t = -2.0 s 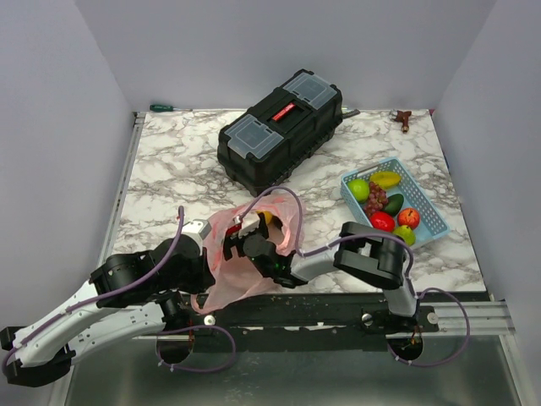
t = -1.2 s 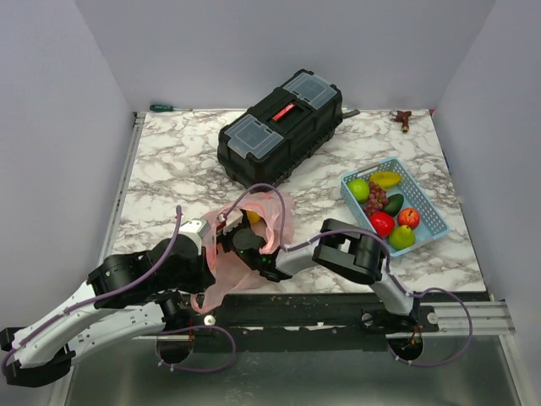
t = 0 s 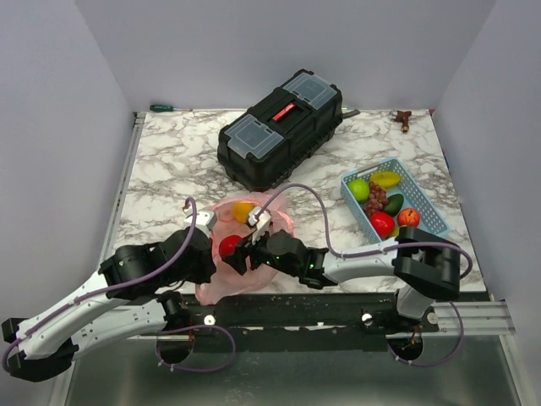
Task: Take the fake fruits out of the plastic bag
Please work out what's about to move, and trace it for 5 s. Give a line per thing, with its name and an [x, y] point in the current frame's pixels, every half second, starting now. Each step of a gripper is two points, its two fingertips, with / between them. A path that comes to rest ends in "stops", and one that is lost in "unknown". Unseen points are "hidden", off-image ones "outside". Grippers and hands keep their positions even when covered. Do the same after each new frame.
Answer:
red apple: [231, 247] [238, 237] [286, 201] hidden hidden hidden [401, 185] stops
robot's left gripper: [215, 268]/[215, 268] [217, 266]/[217, 267] [214, 265]/[214, 265] [215, 266]/[215, 266] [214, 265]/[214, 265] [214, 265]/[214, 265] [214, 265]/[214, 265] [214, 265]/[215, 265] [214, 265]/[214, 265] [213, 264]/[214, 264] [225, 263]/[225, 264]
robot's right gripper: [225, 255]/[239, 241] [228, 249]/[239, 234] [270, 206]/[283, 192] [365, 160]/[386, 169] [393, 177]/[410, 190] [390, 178]/[412, 192] [385, 162]/[409, 178] [301, 160]/[325, 167] [219, 261]/[237, 231] [236, 251]/[248, 236] [245, 237]/[259, 225]

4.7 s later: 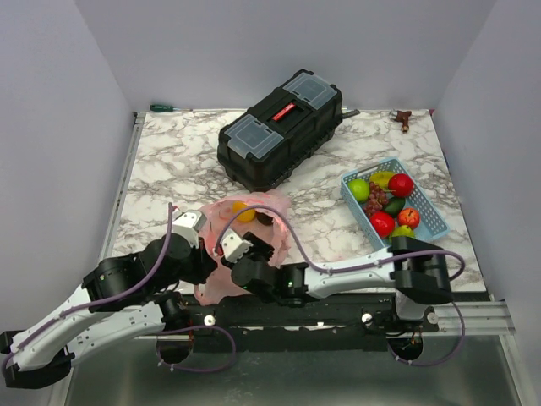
dark purple round fruit: [263, 217] [266, 215] hidden hidden hidden [246, 248] [243, 234] [255, 195] [283, 171] hidden hidden
robot's left gripper: [217, 263]/[217, 263] [230, 265]/[231, 265] [226, 266]/[227, 266] [221, 266]/[221, 266] stops
robot's right gripper: [239, 247]/[251, 235] [248, 229]/[267, 215] [257, 217]/[277, 204] [261, 211]/[275, 202] [255, 216]/[271, 205] [245, 242]/[261, 232] [231, 248]/[245, 234] [229, 210]/[246, 195] [283, 162]/[307, 154] [377, 162]/[397, 170] [398, 191]/[414, 203]

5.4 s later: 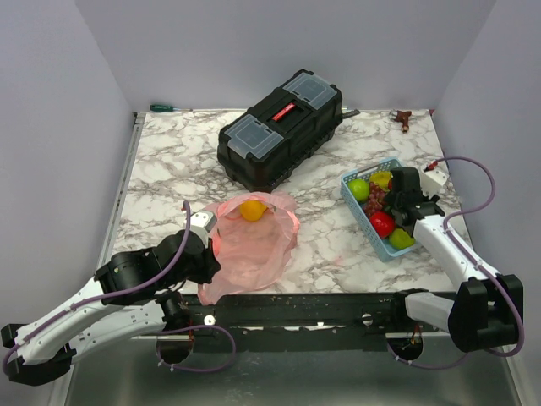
robot's right gripper: [397, 198]/[413, 211] [394, 193]/[415, 209] [377, 182]/[400, 197] [319, 164]/[344, 168] [231, 226]/[256, 204] [239, 245]/[251, 234] [239, 252]/[251, 242] [232, 231]/[253, 220] [236, 217]/[261, 208] [236, 205]/[260, 199] [239, 203]/[259, 197]

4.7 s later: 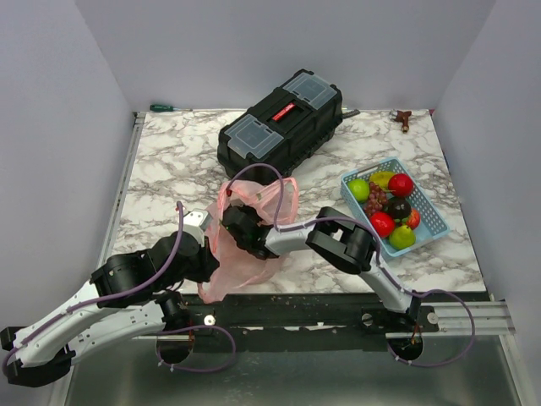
yellow pear: hidden hidden hidden [244, 242] [260, 223] [277, 204] [309, 189] [372, 188] [370, 199] stops
robot's right gripper: [239, 203]/[261, 197] [239, 204]/[258, 198] [231, 225]/[251, 215] [224, 247]/[242, 235] [219, 262]/[232, 249] [223, 218]/[238, 203] [289, 181]/[314, 177] [370, 174]/[390, 186] [364, 190]/[383, 201] [360, 191]/[384, 203] [357, 180]/[385, 191]

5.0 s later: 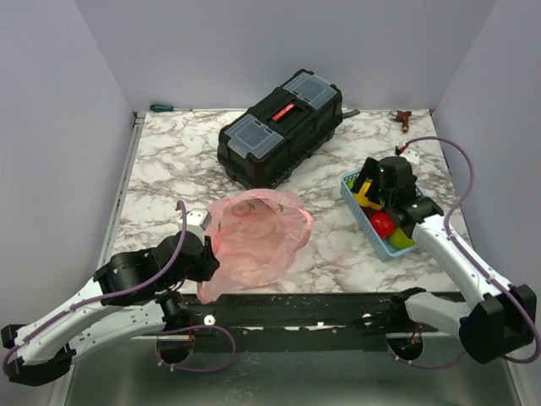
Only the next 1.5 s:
robot's left gripper: [214, 262]/[218, 263] [195, 247]/[224, 254] [143, 225]/[158, 237] unknown
robot's right gripper: [357, 182]/[385, 193] [373, 168]/[402, 178] [431, 162]/[461, 171] unknown

